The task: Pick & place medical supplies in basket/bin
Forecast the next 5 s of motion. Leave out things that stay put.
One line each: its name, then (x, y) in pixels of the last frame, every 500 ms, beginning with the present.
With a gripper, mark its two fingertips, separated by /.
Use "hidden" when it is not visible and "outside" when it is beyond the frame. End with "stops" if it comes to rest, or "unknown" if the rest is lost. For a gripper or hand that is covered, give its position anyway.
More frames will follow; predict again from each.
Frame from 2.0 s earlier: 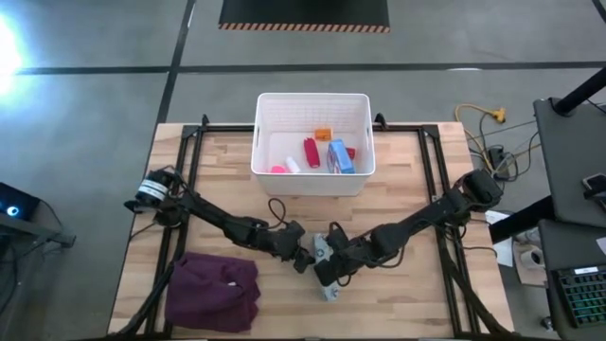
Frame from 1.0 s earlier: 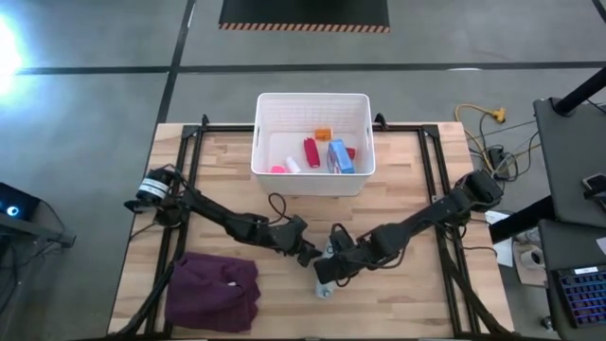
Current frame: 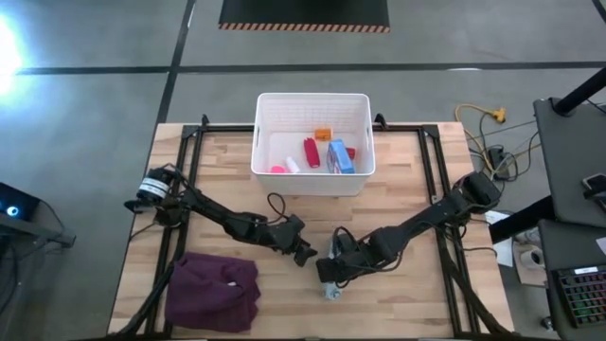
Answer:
light blue patterned pack: (334, 267) (342, 265) (342, 233) (336, 157) (307, 148) (296, 165) stops
white gauze roll: (293, 166) (293, 166) (293, 166) (293, 166) (293, 166) (285, 152) (298, 145) stops
robot's left gripper: (312, 245)/(318, 251) (307, 247)/(312, 254) (291, 235)/(298, 242) (271, 220)/(277, 223) (266, 208)/(269, 212) (262, 206)/(266, 211) (266, 209)/(268, 215) (247, 180)/(247, 188) (233, 191)/(225, 203) stops
robot's right gripper: (325, 274)/(342, 272) (332, 270)/(348, 267) (330, 264)/(338, 261) (326, 167)/(333, 165) (305, 137)/(317, 136) (316, 126)/(332, 120) (344, 176)/(356, 161) (366, 191)/(375, 179) (373, 224)/(364, 205) (394, 219)/(383, 200) (401, 221)/(389, 201)

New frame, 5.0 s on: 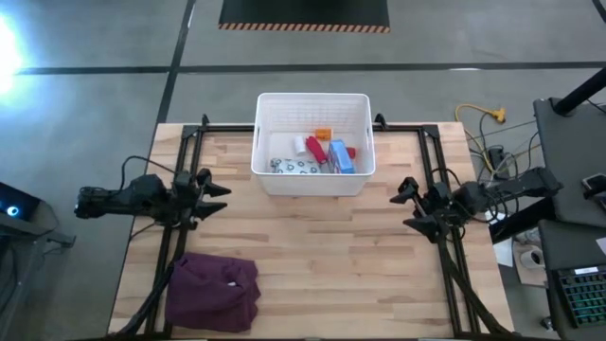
robot's left gripper: (232, 193)/(229, 204) (232, 191)/(230, 201) (232, 188)/(230, 198) (235, 192)/(234, 201) (240, 196)/(239, 206) (239, 194)/(238, 203) (239, 193)/(239, 202) (243, 196)/(243, 205) stops
robot's right gripper: (401, 221)/(389, 201) (387, 205)/(381, 187) (396, 216)/(385, 198) (394, 209)/(387, 190) (394, 209)/(387, 190) (391, 212)/(385, 193) (387, 216)/(382, 198) (385, 217)/(381, 198) (385, 217)/(381, 196) stops

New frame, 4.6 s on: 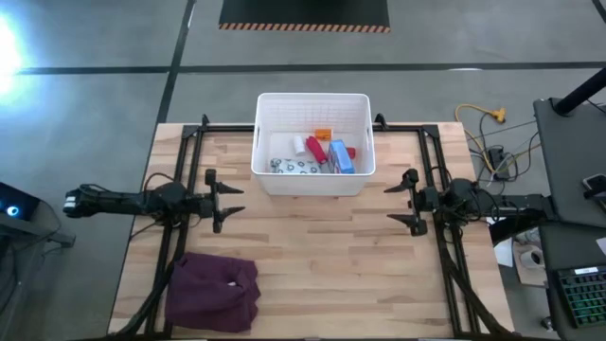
robot's left gripper: (245, 195)/(245, 208) (245, 195)/(245, 208) (236, 187)/(239, 200) (237, 186)/(239, 199) (237, 183)/(239, 196) (238, 186)/(239, 196) (240, 190)/(240, 202) (243, 193)/(244, 205) (245, 197)/(246, 208) stops

